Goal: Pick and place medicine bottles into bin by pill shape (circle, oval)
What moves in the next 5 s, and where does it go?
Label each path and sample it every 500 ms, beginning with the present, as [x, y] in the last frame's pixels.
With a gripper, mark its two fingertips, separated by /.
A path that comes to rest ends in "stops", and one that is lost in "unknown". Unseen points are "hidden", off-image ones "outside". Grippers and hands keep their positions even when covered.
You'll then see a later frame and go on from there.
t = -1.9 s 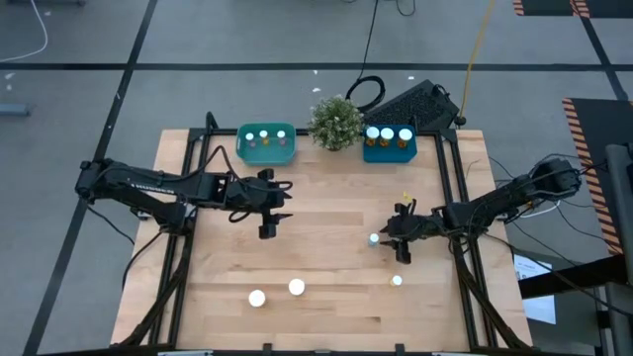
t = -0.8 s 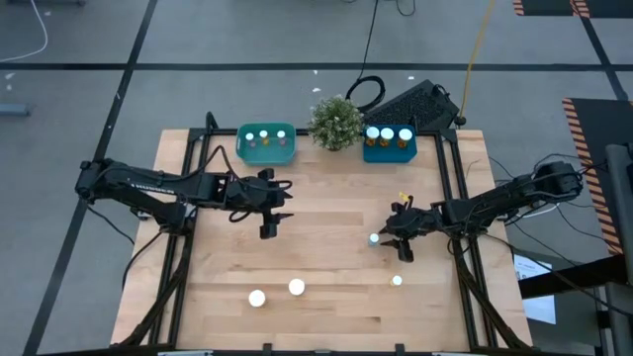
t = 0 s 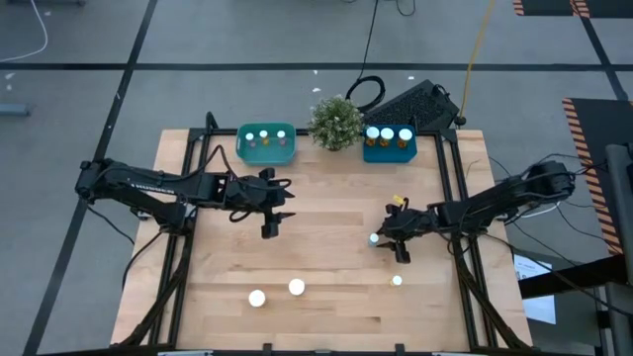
small white-capped bottle with blue pills: [373, 240] [373, 240] [370, 238] [366, 234] [351, 224] [342, 219] [339, 217] [339, 217] [330, 212] [305, 185] [284, 159]
robot's left gripper: [295, 197]/[296, 213] [295, 197]/[296, 213] [295, 197]/[296, 213] [297, 194]/[299, 210] [322, 207]/[322, 223] [336, 204]/[336, 227] [342, 206]/[343, 223] [342, 211]/[342, 220] [338, 210]/[339, 219] [310, 177]/[312, 186] [278, 142]/[282, 150]
robot's right gripper: [375, 246]/[374, 236] [372, 249]/[370, 239] [369, 247]/[368, 242] [362, 243]/[361, 237] [345, 229]/[345, 222] [335, 226]/[336, 219] [333, 223]/[333, 217] [332, 223]/[333, 216] [332, 224]/[333, 209] [345, 227]/[346, 208] [354, 230]/[355, 212]

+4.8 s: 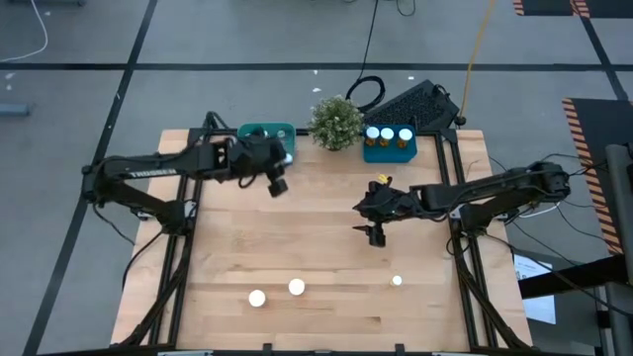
small white-capped bottle with blue pills: [287, 161] [281, 156] [275, 151] stops
robot's left gripper: [289, 154]/[292, 162] [276, 142]/[280, 149] [271, 137]/[276, 143] [271, 139]/[276, 145] [276, 143]/[280, 148] [275, 142]/[279, 147] [273, 141]/[280, 149] [271, 137]/[278, 146] [272, 147]/[279, 158] [278, 194]/[281, 203] [278, 226]/[280, 239]

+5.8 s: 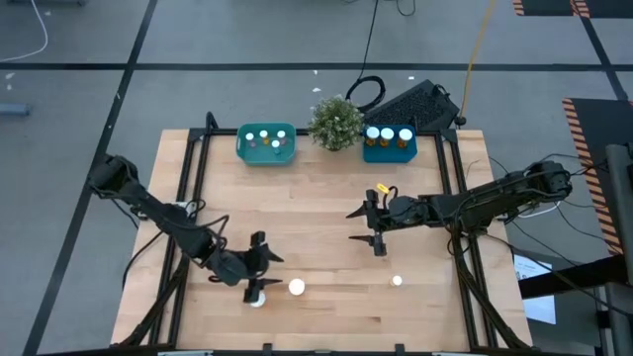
large orange white-capped bottle: [297, 288] [297, 288] [297, 288] hidden hidden [280, 292] stops
robot's left gripper: [284, 262]/[282, 282] [293, 277]/[289, 297] [302, 276]/[299, 299] [303, 278]/[300, 298] [299, 275]/[299, 295] [269, 275]/[272, 295] [273, 271]/[283, 288] [277, 271]/[290, 283] [277, 271]/[290, 282] [277, 271]/[290, 282] [273, 265]/[288, 275]
robot's right gripper: [348, 237]/[346, 218] [348, 236]/[346, 218] [348, 237]/[346, 218] [349, 241]/[347, 223] [351, 249]/[348, 230] [351, 250]/[349, 232] [349, 245]/[349, 227] [352, 251]/[352, 233] [353, 256]/[352, 238] stops

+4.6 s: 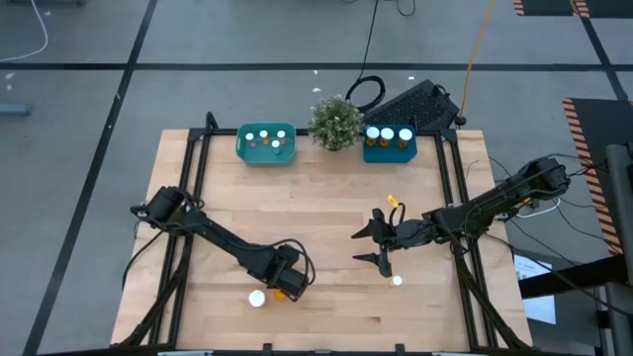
robot's left gripper: [276, 270]/[290, 282] [274, 263]/[288, 273] [278, 262]/[282, 281] [294, 269]/[281, 285] [294, 277]/[277, 285] [284, 272]/[272, 282] [282, 268]/[277, 287] [281, 268]/[282, 296] stops
robot's right gripper: [353, 256]/[351, 238] [353, 257]/[352, 238] [356, 261]/[354, 242] [360, 267]/[357, 249] [359, 266]/[357, 249] [358, 264]/[357, 247] [354, 257]/[354, 240] stops

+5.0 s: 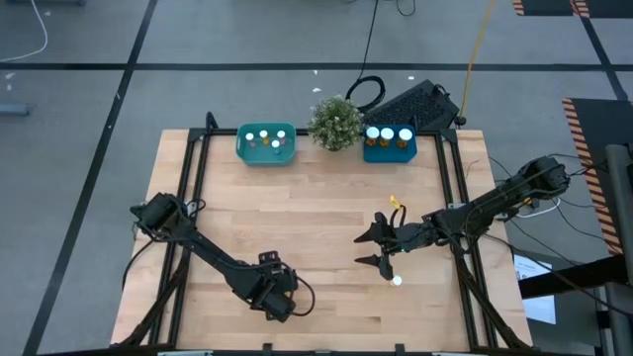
robot's left gripper: [281, 270]/[284, 295] [284, 269]/[285, 293] [286, 259]/[286, 279] [269, 254]/[277, 271] [266, 260]/[281, 268] [274, 276]/[291, 279] [276, 277]/[292, 278] [276, 275]/[293, 277] [278, 273]/[292, 276] [290, 263]/[301, 269] [330, 241]/[334, 254]
robot's right gripper: [355, 260]/[354, 242] [354, 259]/[354, 241] [348, 252]/[349, 235] [347, 252]/[348, 235] [347, 247]/[348, 229] [352, 261]/[349, 242] [354, 263]/[349, 245] [354, 263]/[349, 244] [355, 263]/[351, 244] [355, 263]/[351, 244] [345, 258]/[341, 238]

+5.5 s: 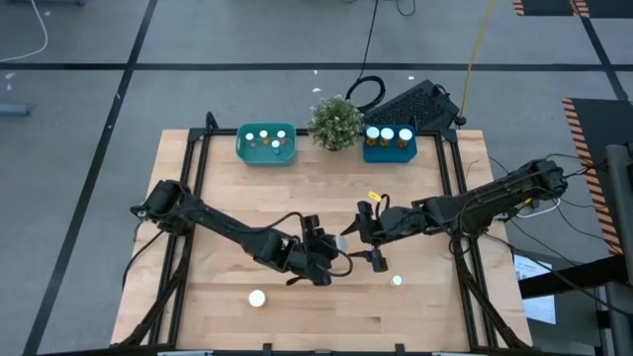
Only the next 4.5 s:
large orange white-capped bottle: [331, 245] [332, 241] [337, 241] [341, 239] [349, 232] [361, 192] [376, 135] [376, 138] [376, 141] [376, 144]
robot's left gripper: [336, 236]/[338, 250] [337, 234]/[340, 247] [343, 234]/[345, 247] [343, 229]/[346, 244] [327, 222]/[335, 248] [309, 217]/[319, 237] [312, 213]/[319, 230] [314, 208]/[321, 225] stops
robot's right gripper: [345, 253]/[341, 234] [345, 250]/[341, 226] [345, 249]/[341, 226] [344, 247]/[341, 231] [349, 243]/[346, 228] [360, 199]/[361, 184] [376, 145]/[380, 131] [380, 139]/[383, 127] [377, 144]/[381, 133] [375, 151]/[379, 140]

